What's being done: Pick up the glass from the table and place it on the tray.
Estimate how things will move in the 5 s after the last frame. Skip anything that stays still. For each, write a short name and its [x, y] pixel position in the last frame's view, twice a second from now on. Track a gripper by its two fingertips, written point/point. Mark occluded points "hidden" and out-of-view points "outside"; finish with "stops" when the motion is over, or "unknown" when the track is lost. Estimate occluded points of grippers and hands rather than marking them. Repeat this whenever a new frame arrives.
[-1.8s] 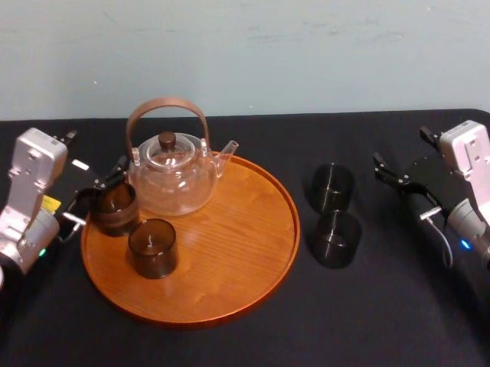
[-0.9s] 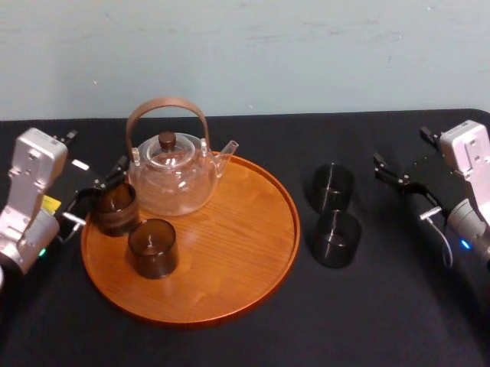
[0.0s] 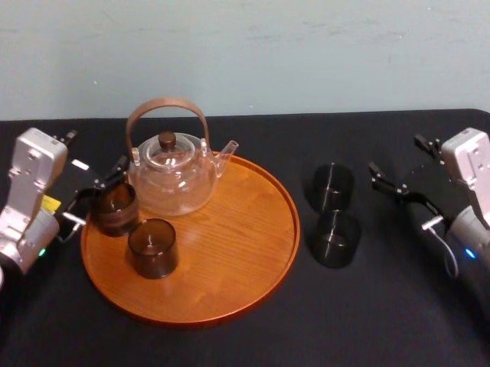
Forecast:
robot's right gripper: [373, 159]/[416, 134] [375, 190]/[417, 160] [356, 228]/[394, 194] [344, 244]/[380, 210] [344, 250]/[379, 218] [338, 253]/[372, 222] [327, 242]/[360, 213] [313, 242]/[345, 213] stops

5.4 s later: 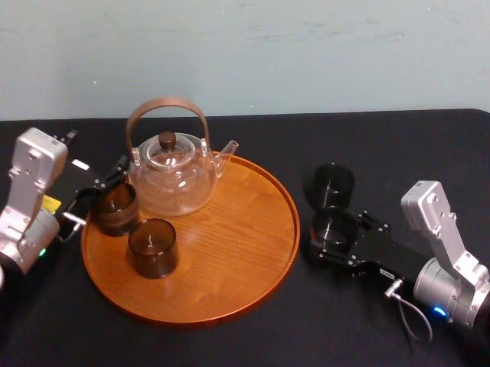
smoky glass cup: [334, 234] [312, 234] [279, 234] [250, 235] [238, 240] [235, 243] [236, 246] [235, 250] [233, 253] stops
robot's right gripper: [313, 235]/[342, 209] [292, 239]/[321, 208] [256, 238]/[285, 204] [227, 243]/[255, 208] [216, 249]/[243, 215] [215, 254]/[242, 220] [215, 254]/[242, 220] [214, 255]/[244, 218] [227, 227]/[259, 190] [281, 228]/[315, 191] [357, 224]/[395, 197]

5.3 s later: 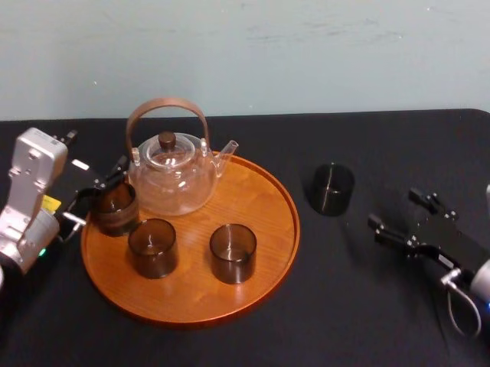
smoky glass cup: [332, 189] [332, 189] [332, 189] [332, 189] [332, 189] [331, 188] [331, 187] [331, 186] [331, 185] [321, 175] [289, 177]
robot's right gripper: [371, 209]/[410, 187] [343, 194]/[379, 173] [328, 191]/[363, 168] [317, 185]/[351, 163] [313, 186]/[347, 164] [314, 185]/[347, 164] [315, 184]/[346, 165] [315, 183]/[346, 165] [315, 182]/[346, 163] [304, 174]/[335, 152] [271, 178]/[301, 153]

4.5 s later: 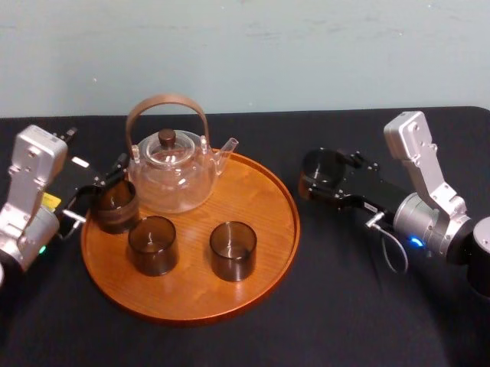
smoky glass cup: [321, 175] [289, 177] [269, 186] [260, 192] [258, 197] [257, 201] stops
robot's right gripper: [304, 174]/[335, 152] [271, 178]/[301, 153] [247, 189]/[275, 162] [243, 195]/[270, 167] [241, 196]/[269, 168] [240, 197]/[271, 167] [245, 185]/[277, 154] [276, 164]/[310, 136] [327, 160]/[362, 135] [351, 173]/[387, 151] [351, 173]/[387, 150]

